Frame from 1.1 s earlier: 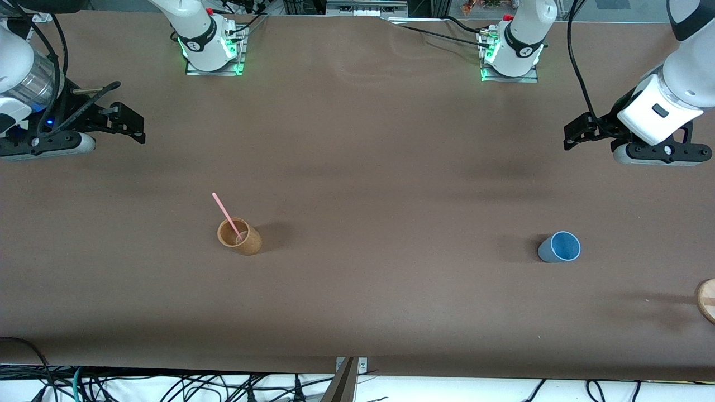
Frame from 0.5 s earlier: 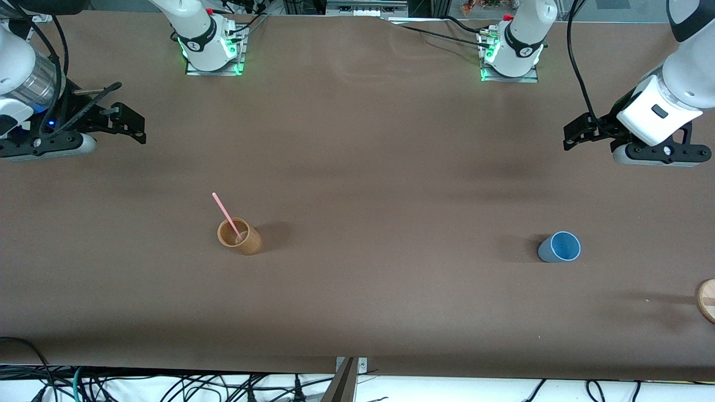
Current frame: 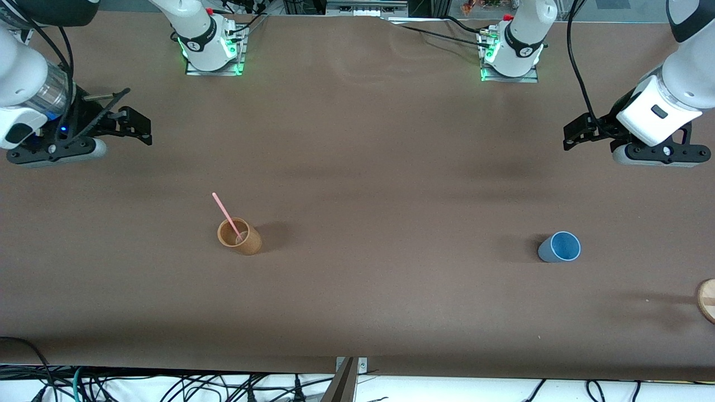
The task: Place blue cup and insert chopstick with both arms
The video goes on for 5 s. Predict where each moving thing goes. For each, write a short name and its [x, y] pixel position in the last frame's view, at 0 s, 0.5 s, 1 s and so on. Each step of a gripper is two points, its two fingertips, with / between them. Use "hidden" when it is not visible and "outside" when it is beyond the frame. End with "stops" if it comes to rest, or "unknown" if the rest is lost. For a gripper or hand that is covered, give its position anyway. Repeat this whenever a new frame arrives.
blue cup: [560, 247] [560, 247] [560, 247] [560, 247] [560, 247] [559, 247] [556, 248] [553, 250] [513, 248] [415, 215] [388, 202]
pink chopstick: [229, 219] [229, 219] [230, 220] [232, 223] [232, 224] [227, 218] [211, 196] [194, 174] [171, 136] [177, 116] [241, 143]
robot's left gripper: [566, 145]/[610, 147] [565, 147]/[608, 149] [565, 171]/[606, 175] [576, 222]/[615, 237] [555, 250]/[587, 267] [555, 254]/[587, 272] [565, 252]/[597, 270] [564, 255]/[573, 261] [524, 259]/[526, 260] [422, 223]/[424, 224] [391, 208]/[400, 212]
robot's right gripper: [105, 148]/[149, 142] [154, 167]/[194, 158] [198, 203]/[232, 193] [213, 216]/[239, 207] [225, 216]/[230, 214] [224, 217]/[227, 216] [203, 198]/[206, 197] [179, 160]/[182, 159] [150, 111]/[154, 110] [153, 84]/[157, 83] [225, 116]/[229, 115]

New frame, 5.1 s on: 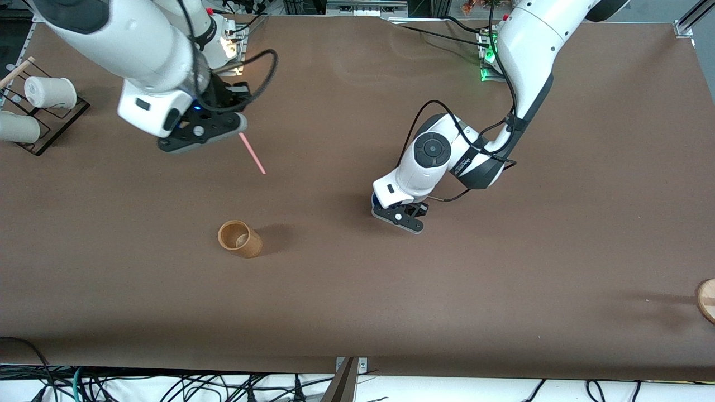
pink chopstick: [249, 147] [299, 158] [345, 167] [370, 180] [382, 188] [381, 189] [375, 189] stops
robot's left gripper: [390, 208]/[401, 213] [395, 191]/[428, 203] [464, 190]/[502, 198] [551, 187]/[595, 193] [580, 183]/[623, 184] [578, 162]/[621, 163] stops
robot's right gripper: [233, 119]/[237, 118] [286, 130]/[290, 130] [337, 140]/[340, 140] [367, 156]/[370, 156] [380, 157]/[383, 157] [377, 159]/[383, 159] [332, 178]/[362, 184] [222, 186]/[263, 185] [148, 140]/[191, 136] stops

